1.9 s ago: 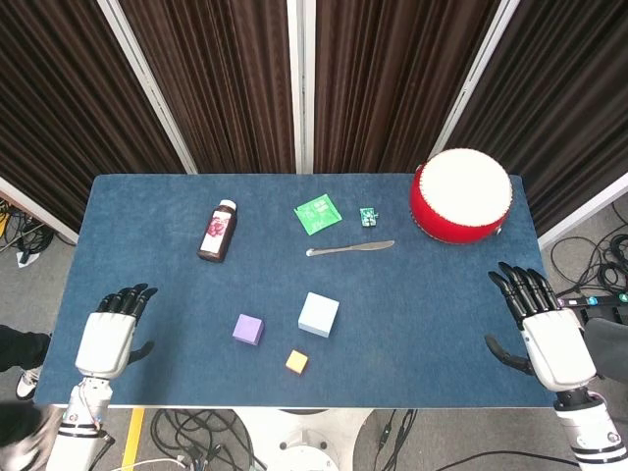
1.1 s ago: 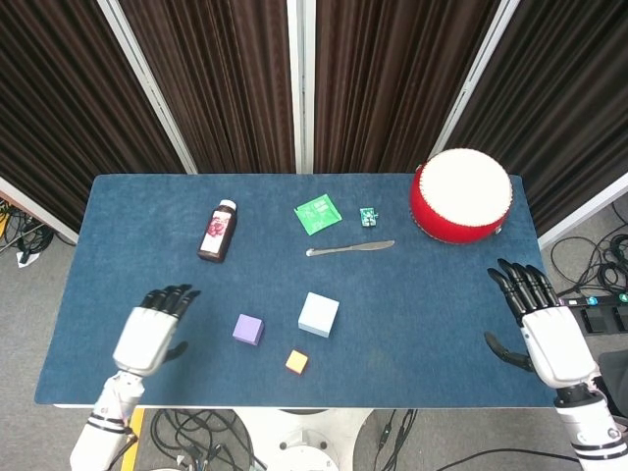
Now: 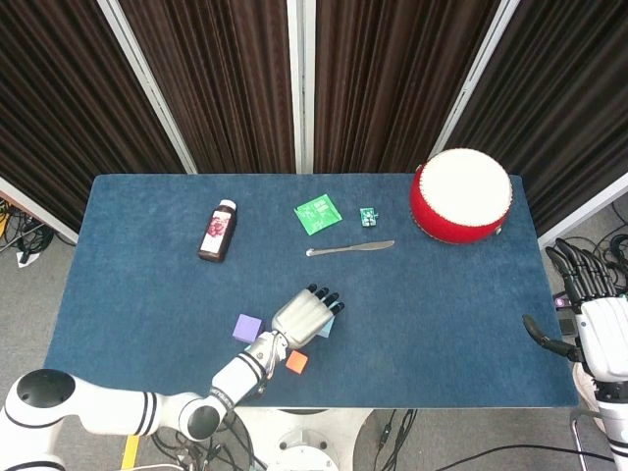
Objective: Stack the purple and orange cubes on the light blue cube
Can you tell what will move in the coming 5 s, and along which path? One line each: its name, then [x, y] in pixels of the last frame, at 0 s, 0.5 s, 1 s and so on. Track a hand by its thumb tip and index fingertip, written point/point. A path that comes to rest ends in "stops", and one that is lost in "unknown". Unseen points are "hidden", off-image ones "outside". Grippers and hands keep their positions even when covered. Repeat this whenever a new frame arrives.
light blue cube: [319, 314] [319, 314] [317, 315] [290, 275] [275, 271] stops
left robot hand: [316, 337]/[343, 305] [310, 332]/[341, 297] [304, 329]/[333, 293] [281, 292]/[299, 251] [266, 289]/[281, 246] [267, 285]/[282, 241] [261, 285]/[275, 237] [233, 299]/[247, 254] [216, 326]/[234, 286] [229, 347]/[253, 312] [236, 344]/[261, 308]
right robot hand: [525, 317]/[547, 248] [516, 323]/[533, 257] [511, 323]/[528, 257] [510, 323]/[524, 258] [509, 322]/[522, 257] [507, 321]/[520, 256] [507, 321]/[520, 256] [507, 320]/[519, 256] [505, 319]/[516, 254] stops

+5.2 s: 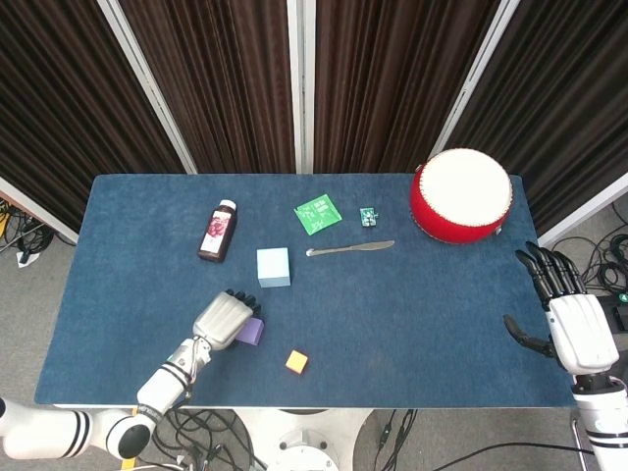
purple cube: [248, 329] [248, 329] [247, 330] [220, 310] [226, 277] [258, 265] [269, 262] stops
left robot hand: [235, 344]/[260, 307] [237, 346]/[261, 310] [236, 344]/[259, 308] [210, 326]/[229, 288] [216, 293]/[232, 254] [251, 281]/[265, 241] [263, 277]/[277, 238] [269, 272]/[283, 235] [265, 271]/[279, 234] [269, 273]/[283, 235] [264, 272]/[282, 223]

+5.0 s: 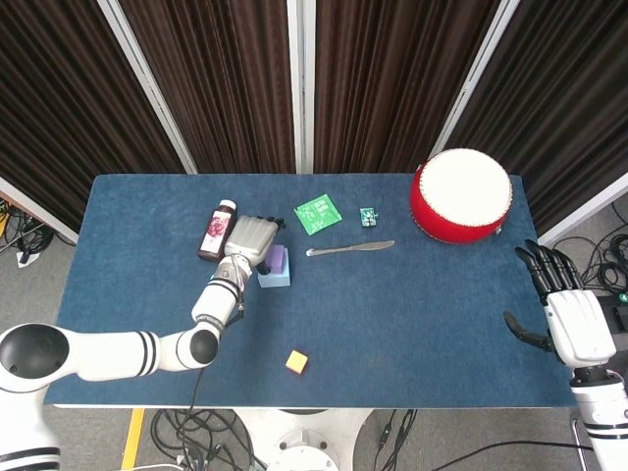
left robot hand: [267, 272]/[285, 224] [229, 267]/[241, 217] [207, 339]/[229, 300] [243, 372]/[272, 339] [270, 369]/[296, 343] [283, 366]/[304, 344] [285, 363]/[309, 340] [283, 359]/[308, 335] [286, 368]/[318, 343] [286, 368]/[315, 343] [284, 369]/[311, 345]
right robot hand: [505, 313]/[515, 248] [509, 312]/[520, 248] [503, 314]/[512, 250] [509, 309]/[520, 246] [512, 309]/[525, 245] [513, 311]/[527, 246] [516, 310]/[532, 245] stops

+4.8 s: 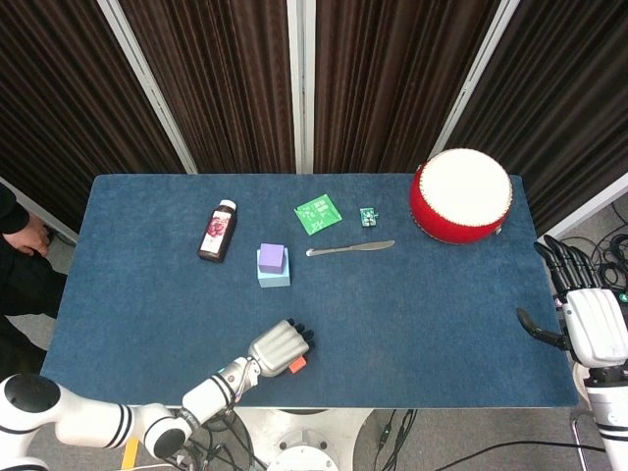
orange cube: [294, 360] [289, 362] [234, 313] [238, 275] [251, 251] [268, 245] [269, 248] stops
left robot hand: [286, 369]/[313, 344] [281, 370]/[308, 345] [224, 327]/[247, 292] [230, 289]/[250, 254] [244, 265]/[261, 231] [264, 258]/[274, 227] [266, 261]/[275, 230] [267, 261]/[276, 231] [266, 262]/[275, 231] [269, 264]/[277, 229] [269, 263]/[281, 208]
right robot hand: [518, 309]/[535, 243] [518, 308]/[535, 243] [517, 308]/[533, 243] [510, 311]/[522, 246] [505, 312]/[514, 248] [502, 314]/[511, 250] [503, 313]/[513, 249] [506, 312]/[515, 247] stops
human hand: [31, 254]/[45, 255] [30, 252]/[43, 253] [33, 262]/[46, 264] [35, 256]/[48, 257] [37, 250]/[50, 251] [40, 244]/[53, 245] [39, 249]/[51, 250] [39, 251]/[52, 252] [39, 250]/[52, 252] [39, 252]/[51, 254] [35, 254]/[48, 256]

